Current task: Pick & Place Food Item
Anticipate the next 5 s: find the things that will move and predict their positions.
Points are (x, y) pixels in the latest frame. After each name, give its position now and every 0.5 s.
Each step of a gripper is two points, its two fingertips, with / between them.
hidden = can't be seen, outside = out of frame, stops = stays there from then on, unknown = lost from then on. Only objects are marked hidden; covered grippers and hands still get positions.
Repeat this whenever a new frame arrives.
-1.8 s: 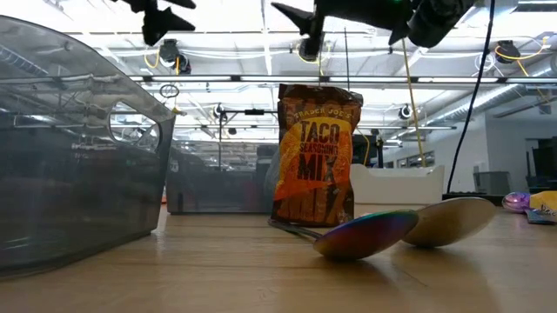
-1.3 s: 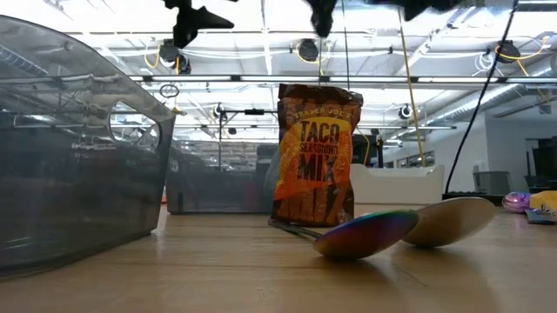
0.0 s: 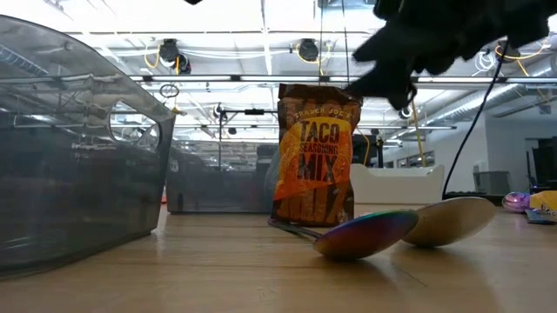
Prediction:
taco seasoning packet: (316, 156) (316, 155) (315, 116) (311, 47) (307, 17) (301, 6) (281, 4) (257, 3) (242, 2) hidden hidden
robot's right gripper: (352, 58)/(344, 91) (343, 99)/(340, 124) (332, 73)/(332, 74) outside outside outside outside outside outside/(325, 3) (329, 12)/(330, 25) (332, 29)/(333, 41)

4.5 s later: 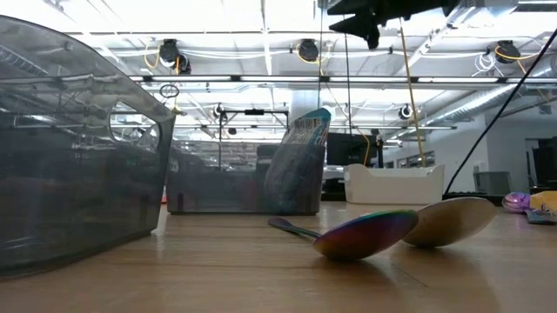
robot's right gripper: (329, 13)/(330, 26) (332, 29)/(334, 42) (330, 23)/(329, 41) outside/(323, 7) outside/(323, 12) (310, 11)/(314, 29) stops

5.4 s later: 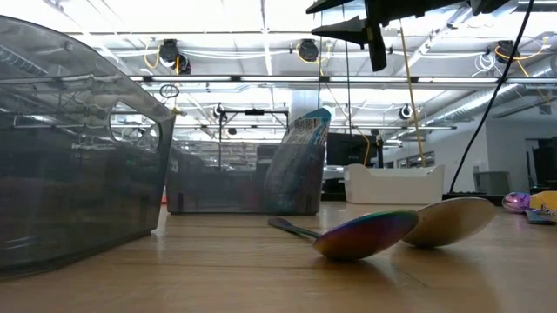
robot's left gripper: outside outside outside outside outside outside outside outside (172, 4)/outside (179, 12)/outside (184, 18)/(181, 2)
robot's right gripper: (309, 14)/(313, 32) (309, 15)/(313, 33) (310, 20)/(314, 37) (322, 56)/(328, 72) (335, 80)/(340, 94) (338, 93)/(344, 106) (331, 90)/(334, 103) outside/(321, 9) outside (423, 19)/(438, 25) (484, 82)/(513, 83)

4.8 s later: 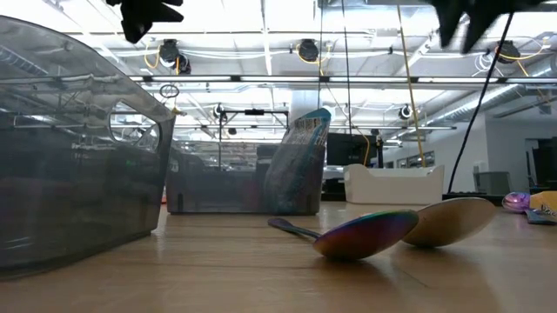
shiny purple spoon: (527, 208) (527, 208) (527, 208) (527, 208) (527, 208) (527, 208) (527, 208) (527, 208) (528, 208) (521, 208) (510, 209)
robot's left gripper: (184, 19)/(183, 4) (180, 12)/outside outside outside outside outside outside stops
robot's right gripper: (448, 51)/(465, 55) (498, 117)/(555, 120) (496, 162)/outside (496, 172)/outside (487, 183)/(546, 183) (494, 206)/outside (495, 210)/outside (516, 214)/outside (527, 216)/(555, 217) (537, 217)/(540, 217) (520, 211)/(521, 212)

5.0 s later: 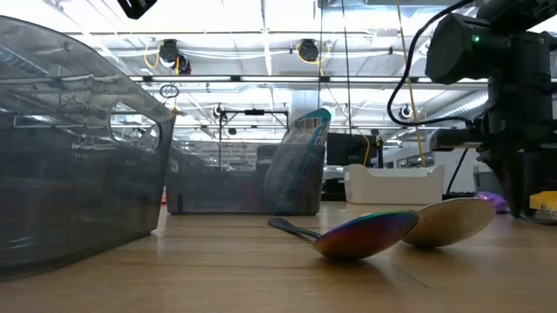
shiny purple spoon: (510, 209) (485, 200) (486, 200) (491, 202) (480, 200) (467, 198) (468, 198) (485, 206) (489, 208) (489, 208) (495, 209)
robot's right gripper: (520, 211)/(521, 212) (496, 195)/(497, 196) (498, 196)/(499, 196) (506, 197)/(506, 197) (495, 196)/(495, 196) (474, 192)/(474, 192) (480, 193)/(480, 193) (489, 198)/(489, 198) (491, 205)/(491, 205) (481, 204)/(492, 206) (465, 187)/(493, 193)

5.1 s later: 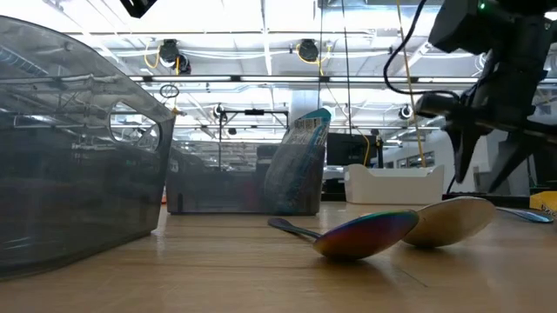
shiny purple spoon: (496, 209) (496, 209) (496, 209) (498, 209) (476, 178) (412, 99) (374, 52) hidden hidden hidden hidden
robot's right gripper: (460, 180)/(487, 187) (476, 177)/(502, 182) (478, 201)/(503, 203) (480, 214)/(499, 215) (474, 205)/(475, 205) (382, 104)/(383, 105) (372, 44)/(372, 45) (366, 14)/(366, 15) outside outside outside

